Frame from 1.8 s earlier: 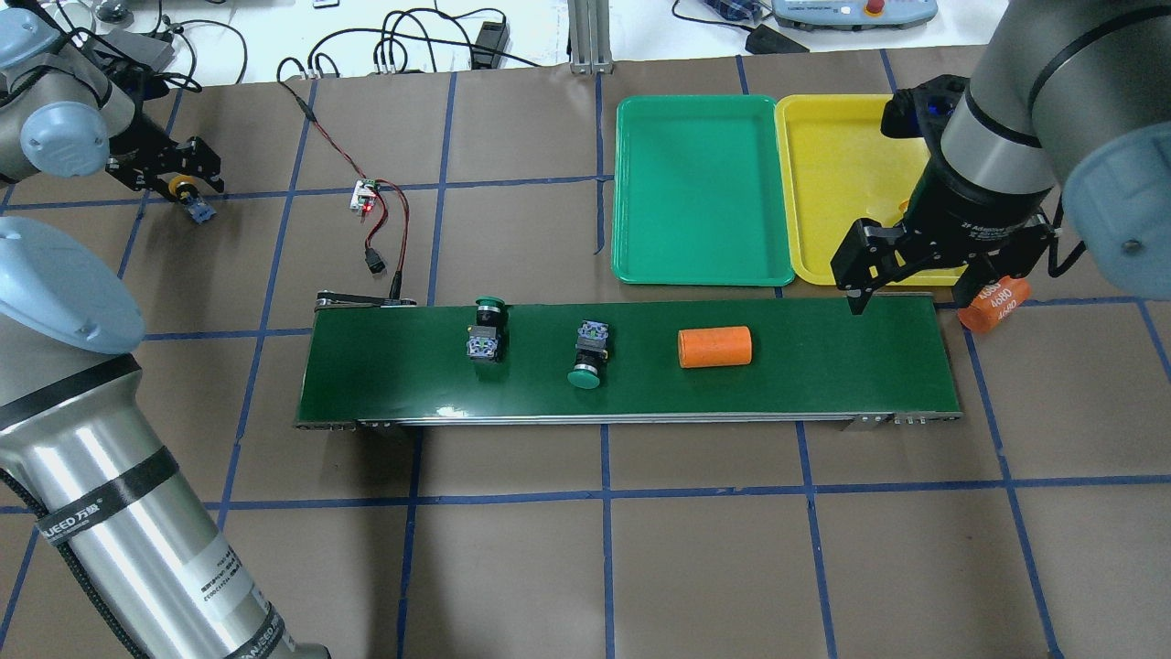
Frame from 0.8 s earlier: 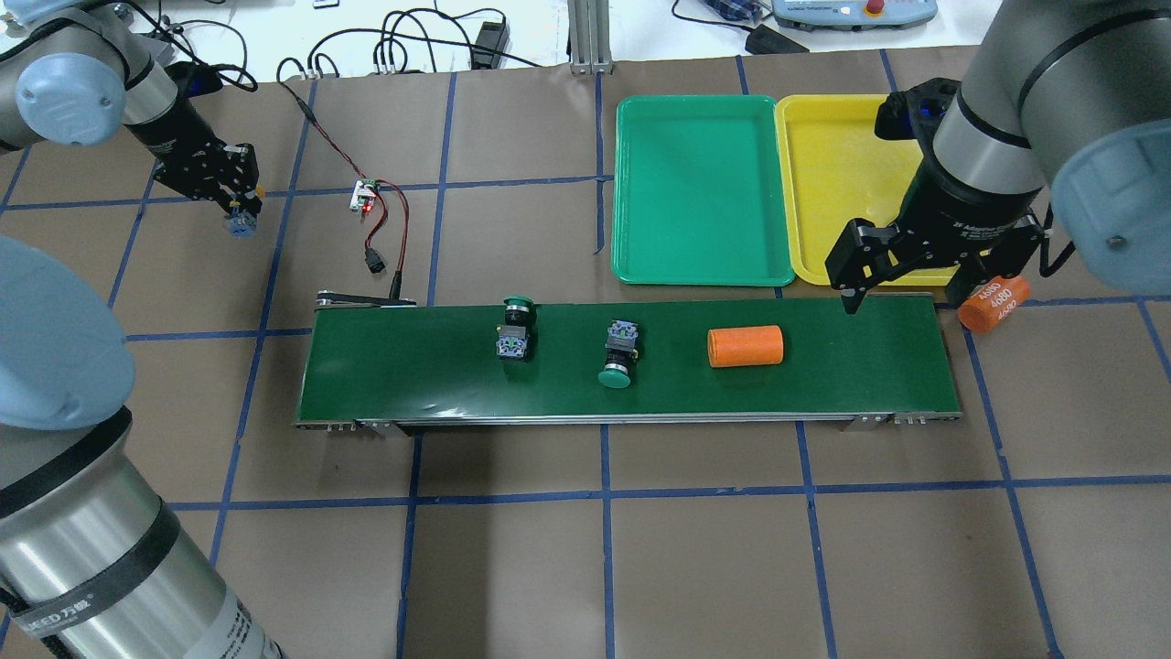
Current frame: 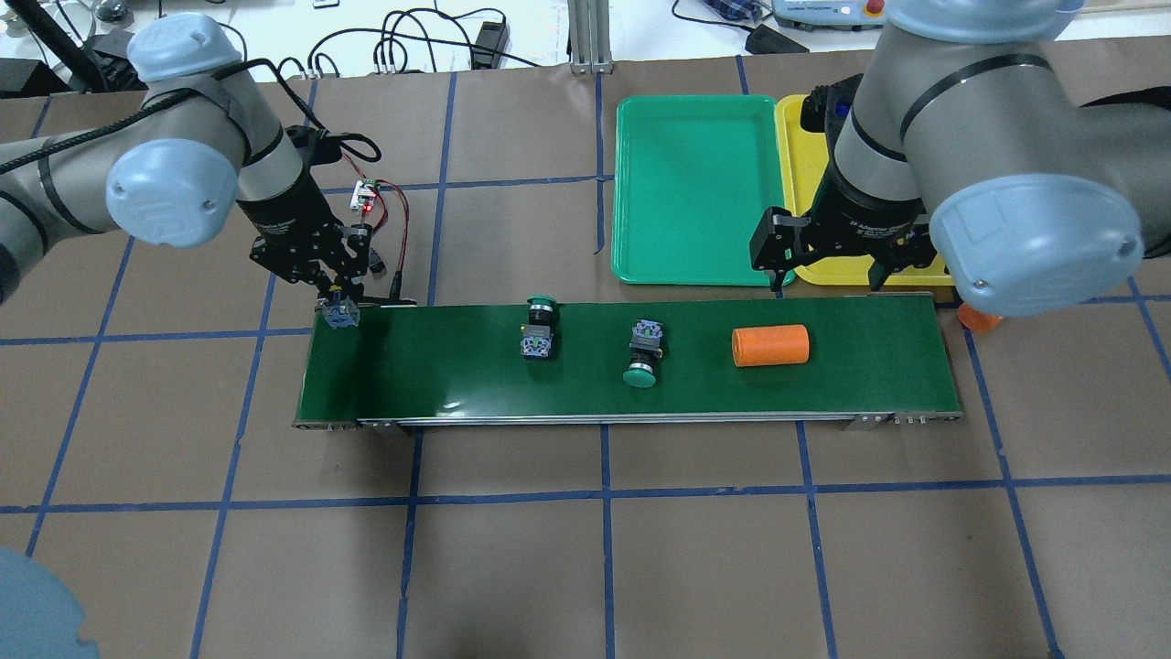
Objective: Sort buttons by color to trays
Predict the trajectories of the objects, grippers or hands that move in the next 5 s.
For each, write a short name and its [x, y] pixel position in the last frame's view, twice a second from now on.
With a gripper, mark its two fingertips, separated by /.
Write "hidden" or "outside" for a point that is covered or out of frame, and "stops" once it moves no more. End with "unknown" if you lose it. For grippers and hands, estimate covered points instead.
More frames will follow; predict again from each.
yellow push button: [339, 304] [371, 336] [389, 338] [404, 337] [417, 337] [432, 337] [443, 337] [450, 337] [464, 337] [479, 337] [493, 336]
green push button: [644, 353] [658, 353] [670, 353] [682, 353] [696, 354] [716, 349] [729, 295] [746, 253] [742, 244] [738, 235] [736, 229]
green push button: [538, 328] [551, 328] [564, 328] [576, 328] [589, 328] [604, 328] [616, 328] [623, 328] [638, 327] [653, 326] [667, 326]
plain orange cylinder: [770, 346] [784, 344] [797, 344] [810, 344] [823, 344] [840, 344] [851, 344] [860, 344] [876, 343] [892, 343] [907, 342]
robot's left gripper: [334, 296]/[357, 293] [365, 328]/[389, 327] [336, 300]/[402, 296] [306, 206]/[387, 207] [279, 154]/[368, 160] [279, 153]/[368, 157] [274, 153]/[365, 156] [278, 157]/[369, 155] stops
robot's right gripper: [779, 285]/[869, 284] [734, 279]/[816, 280] [682, 297]/[756, 299] [660, 313]/[731, 316] [672, 335]/[738, 339] [700, 347]/[732, 349] [719, 274]/[750, 277] [737, 207]/[766, 209] [729, 206]/[757, 207] [725, 211]/[761, 213] [722, 209]/[789, 212]

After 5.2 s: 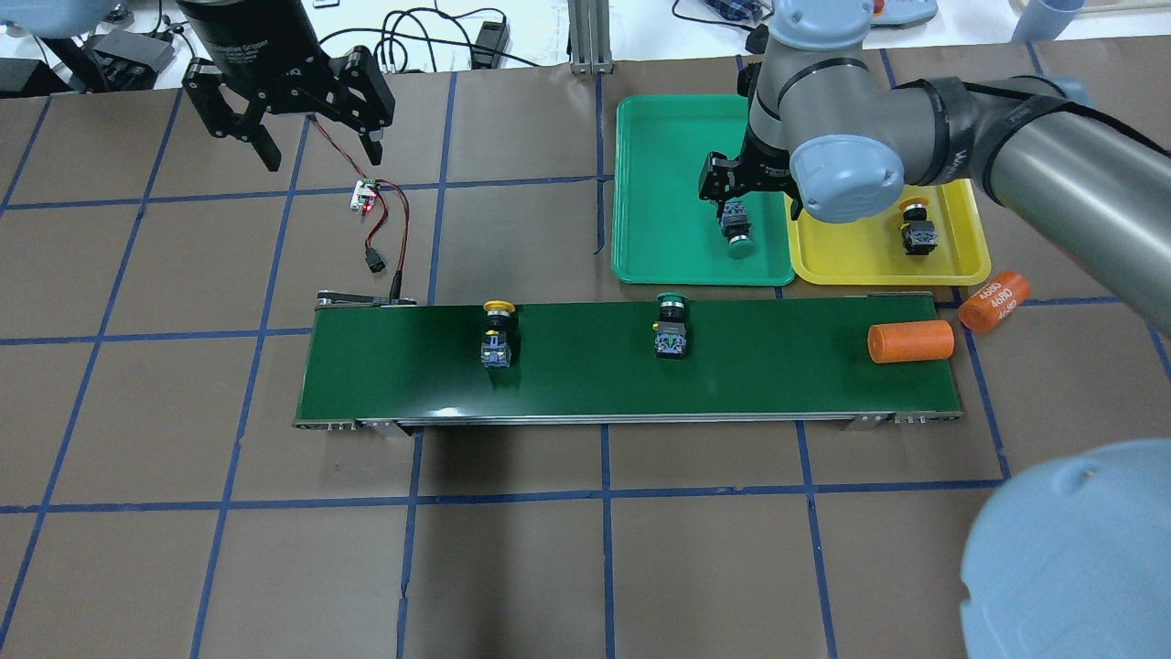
yellow push button: [496, 335] [510, 335] [525, 335] [538, 335] [552, 335] [565, 334] [577, 333] [593, 333] [609, 333] [623, 333] [636, 331]
green push button: [671, 326] [686, 326] [700, 326] [714, 326] [726, 317] [734, 275] [736, 234] [712, 200] [700, 217] [695, 225] [695, 225]
plain orange cylinder: [911, 342] [926, 341] [942, 341] [957, 348] [970, 355] stops
robot's left gripper: [281, 166]/[374, 160] [281, 173]/[374, 168] [285, 189]/[377, 185] [288, 194]/[379, 189] [288, 192]/[379, 188] stops
robot's right gripper: [724, 219]/[794, 222] [721, 306]/[795, 309] [702, 332]/[775, 337] [691, 349]/[762, 352] [700, 352]/[765, 355] [728, 336]/[759, 337] [715, 246]/[745, 247] [695, 223]/[724, 223] [690, 226]/[732, 227] [695, 219]/[756, 220] [720, 242]/[800, 243]

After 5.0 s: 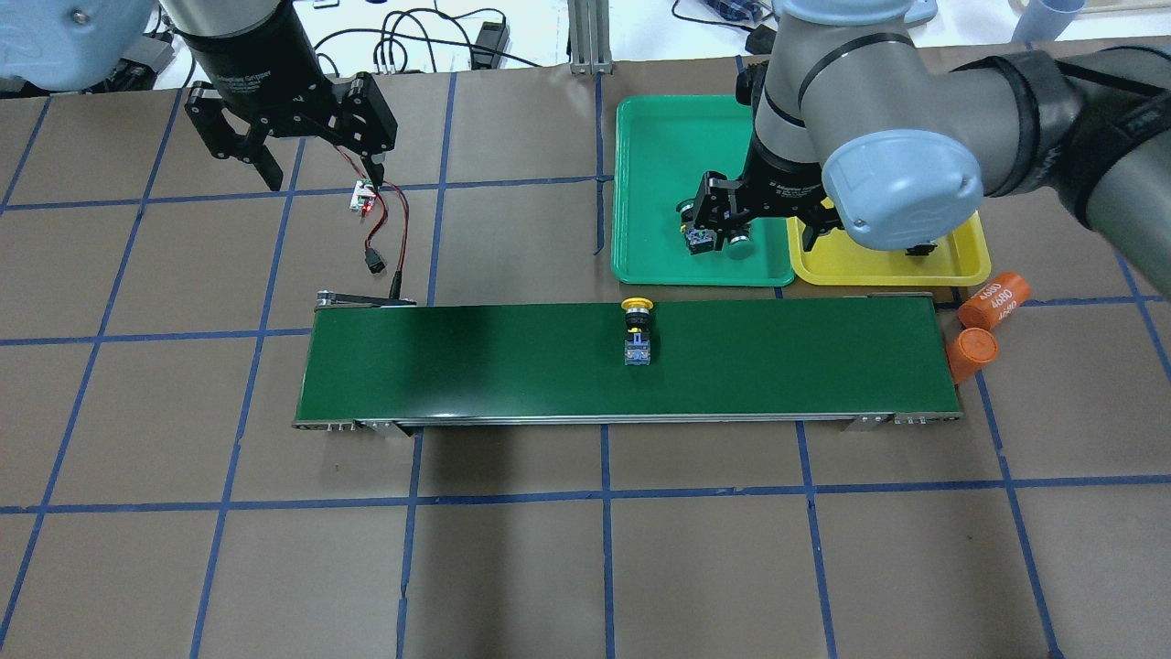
yellow push button: [637, 331] [652, 331] [666, 331] [679, 331] [692, 323] [705, 314] [719, 304] [781, 265] [842, 225] [880, 201] [867, 211]
robot's right gripper: [721, 243]/[801, 244] [717, 289]/[800, 291] [671, 318]/[747, 321] [658, 348]/[730, 350] [661, 355]/[729, 356] [691, 360]/[718, 360] [729, 284]/[756, 284] [817, 214]/[843, 215] [860, 217]/[885, 216] [862, 218]/[910, 216] [868, 199]/[945, 196]

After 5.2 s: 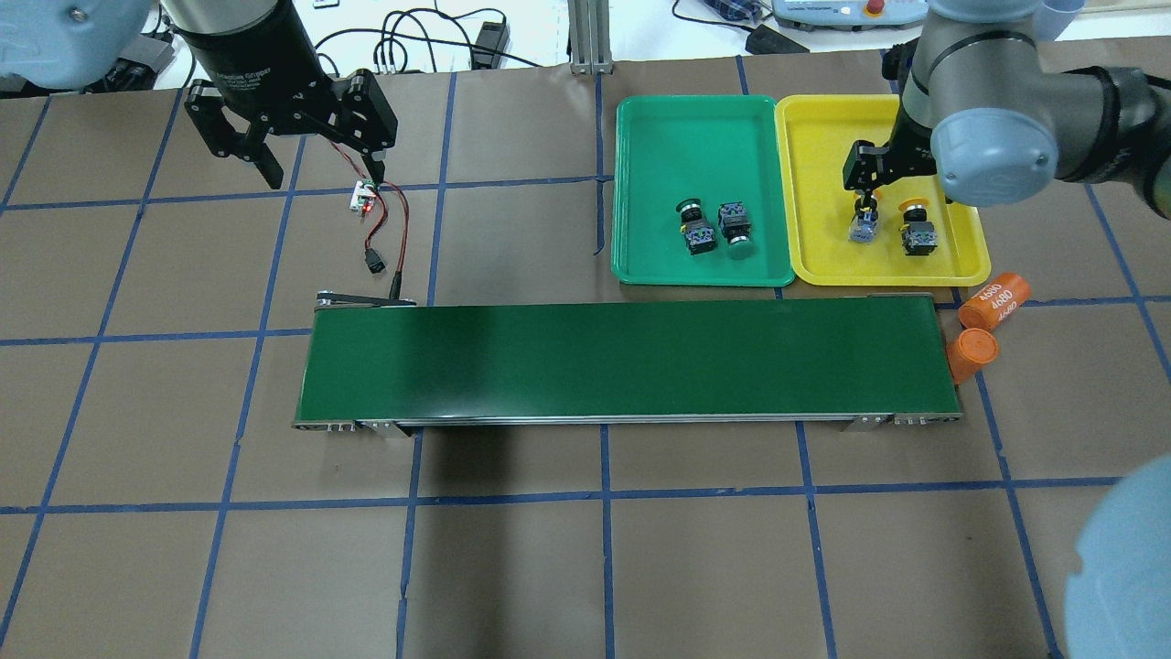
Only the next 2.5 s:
robot's right gripper: [880, 196]/[962, 192] [928, 212]/[1033, 209] [915, 262]/[1027, 263] [879, 280]/[988, 283] [840, 299]/[947, 301] [840, 302]/[947, 303]

